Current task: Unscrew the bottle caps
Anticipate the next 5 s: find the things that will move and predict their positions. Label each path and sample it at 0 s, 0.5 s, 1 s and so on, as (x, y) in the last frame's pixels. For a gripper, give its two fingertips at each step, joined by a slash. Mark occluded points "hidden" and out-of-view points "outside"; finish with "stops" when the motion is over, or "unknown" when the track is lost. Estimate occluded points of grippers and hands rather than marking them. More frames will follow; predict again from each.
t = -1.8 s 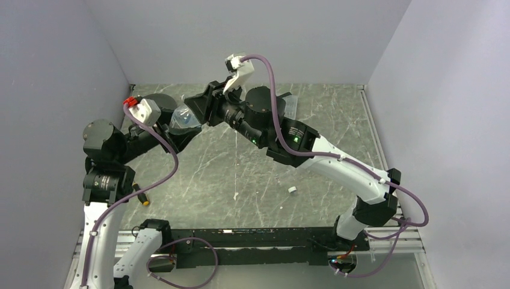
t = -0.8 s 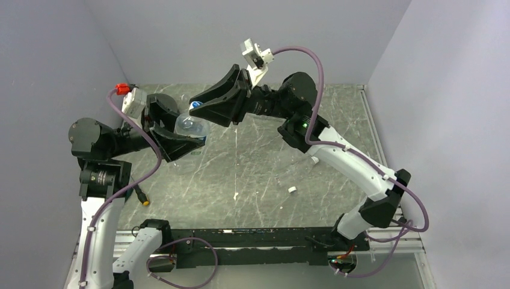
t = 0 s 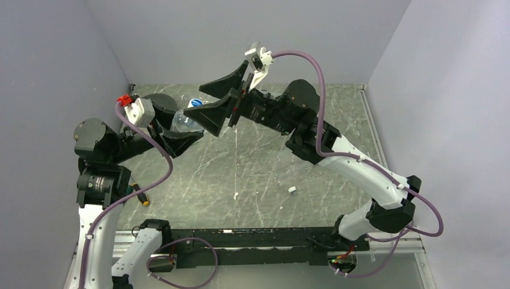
robot's left gripper: (194, 116)/(203, 132) (188, 112)/(199, 127) (187, 111)/(199, 125) (187, 111)/(198, 125) (186, 111)/(198, 124) (187, 112)/(199, 124) (199, 117)/(206, 132) (204, 125)/(207, 141) (190, 112)/(201, 126) stops
robot's right gripper: (185, 109)/(200, 87) (180, 92)/(202, 84) (176, 93)/(189, 89) (176, 90)/(185, 88) (171, 92)/(181, 88) (171, 91)/(179, 88) (177, 105)/(177, 97) (182, 118)/(178, 105) (178, 87)/(200, 71) (176, 95)/(192, 89) (179, 95)/(187, 91)

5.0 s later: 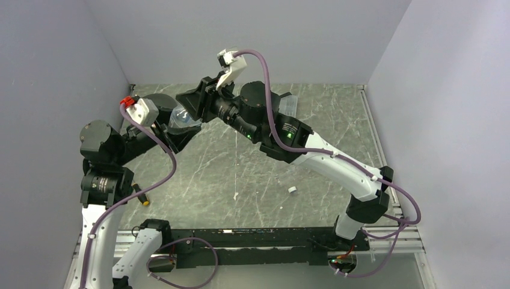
clear plastic bottle with blue label: (184, 121) (191, 124) (193, 127) (189, 125) (184, 121) (184, 121) (186, 122) (189, 147) (190, 132) (186, 125) (186, 123)
white and blue bottle cap: hidden hidden (202, 105) hidden hidden hidden hidden (198, 120) (199, 110) hidden hidden
robot's left gripper: (189, 112)/(200, 126) (200, 117)/(206, 132) (204, 125)/(206, 142) (195, 114)/(204, 128) (190, 112)/(201, 126) (189, 112)/(200, 126) (194, 114)/(202, 128) (203, 133)/(204, 152) (202, 126)/(205, 143) (190, 114)/(200, 129) (189, 114)/(200, 128)
robot's right gripper: (179, 95)/(187, 91) (179, 103)/(182, 96) (184, 119)/(180, 108) (182, 90)/(203, 69) (177, 91)/(199, 82) (180, 93)/(187, 90) (176, 97)/(182, 91) (186, 129)/(182, 119) (190, 126)/(190, 95) (173, 93)/(198, 80) (177, 96)/(185, 92)

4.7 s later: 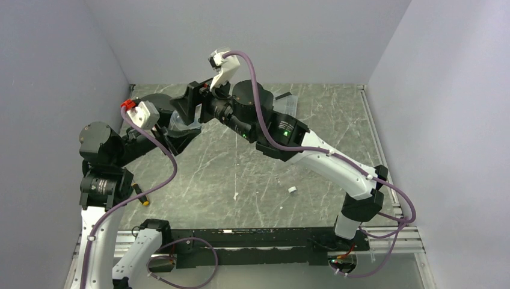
clear plastic bottle with blue label: (184, 122) (188, 124) (190, 130) (191, 139) (187, 128) (184, 121) (183, 122) (185, 126) (191, 134) (194, 141) (194, 147)
robot's left gripper: (189, 114)/(200, 129) (189, 114)/(200, 129) (204, 129)/(207, 144) (205, 130)/(207, 145) (191, 112)/(201, 126) (188, 112)/(199, 126) (187, 112)/(198, 126) (192, 117)/(202, 132) (205, 128)/(209, 141) (204, 135)/(208, 151) (204, 137)/(207, 153)
robot's right gripper: (172, 99)/(193, 90) (176, 96)/(184, 92) (182, 115)/(185, 107) (186, 121)/(191, 93) (183, 75)/(212, 64) (177, 93)/(194, 88) (179, 95)/(188, 93) (178, 107)/(184, 100) (192, 114)/(192, 104) (251, 121)/(257, 117) (272, 181)/(278, 179)

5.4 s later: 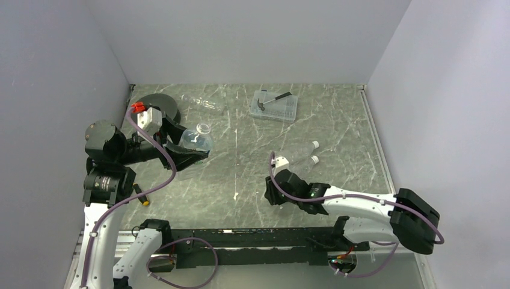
clear plastic bottle with blue label: (194, 147) (194, 147) (194, 147) (194, 145) (194, 147) (193, 151) (193, 152) (210, 143) (225, 144) (229, 145) (229, 145)
robot's left gripper: (204, 137)/(207, 153) (204, 137)/(207, 153) (204, 136)/(207, 152) (203, 135)/(207, 151) (204, 136)/(207, 153) (205, 142)/(207, 159) (205, 143)/(207, 160) (199, 135)/(208, 160) (179, 130)/(199, 148) (178, 135)/(198, 152) (176, 135)/(197, 152)
robot's right gripper: (266, 194)/(271, 192) (260, 197)/(266, 194) (256, 198)/(265, 194) (253, 198)/(267, 190) (231, 149)/(249, 125) (204, 152)/(217, 126) (192, 141)/(198, 128) (205, 127)/(210, 120) (219, 130)/(225, 125) (223, 132)/(229, 129) (214, 138)/(232, 129)

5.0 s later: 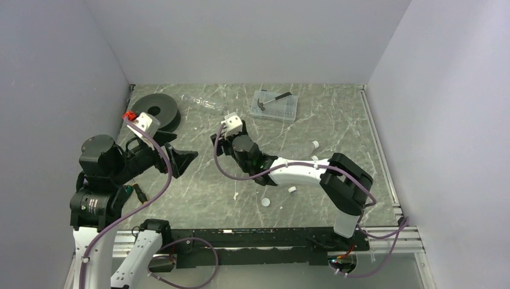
clear unlabelled bottle with cap: (293, 155) (293, 155) (293, 155) (293, 155) (293, 155) (292, 153) (288, 144) (261, 134) (223, 142) (190, 148) (186, 151)
robot's left gripper: (176, 135)/(197, 152) (176, 133)/(197, 150) (177, 132)/(198, 148) (181, 132)/(200, 149) (182, 133)/(200, 150) (182, 133)/(200, 150) (185, 131)/(202, 149) (197, 128)/(208, 148) (201, 133)/(207, 154) (205, 144)/(206, 165) (206, 151)/(205, 164)
robot's right gripper: (215, 137)/(231, 129) (218, 127)/(242, 118) (298, 110)/(319, 122) (307, 131)/(325, 146) (306, 138)/(319, 152) (308, 140)/(313, 146) (305, 123)/(310, 129) (275, 100)/(282, 103) (205, 109)/(213, 105) (184, 116)/(192, 110) (181, 121)/(189, 113)

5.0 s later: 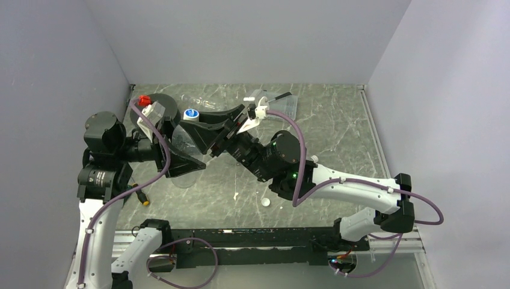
clear unlabelled bottle with cap: (186, 151) (185, 146) (183, 142) (182, 140) (185, 138) (186, 150) (185, 148) (182, 134) (181, 131) (181, 131) (188, 133)
robot's left gripper: (206, 151)/(205, 164) (203, 149)/(205, 164) (194, 138)/(201, 154) (193, 133)/(201, 147) (195, 134)/(202, 148) (206, 149)/(205, 164) (204, 145)/(205, 160) (190, 130)/(199, 144) (188, 128)/(198, 141) (189, 128)/(198, 141) (200, 135)/(205, 148)
robot's right gripper: (181, 121)/(189, 113) (178, 111)/(206, 92) (175, 113)/(201, 96) (172, 114)/(186, 105) (175, 110)/(183, 104) (185, 125)/(186, 115) (190, 128)/(197, 97) (173, 101)/(198, 86) (175, 104)/(192, 95) (177, 103)/(184, 98) (183, 106)/(187, 100)

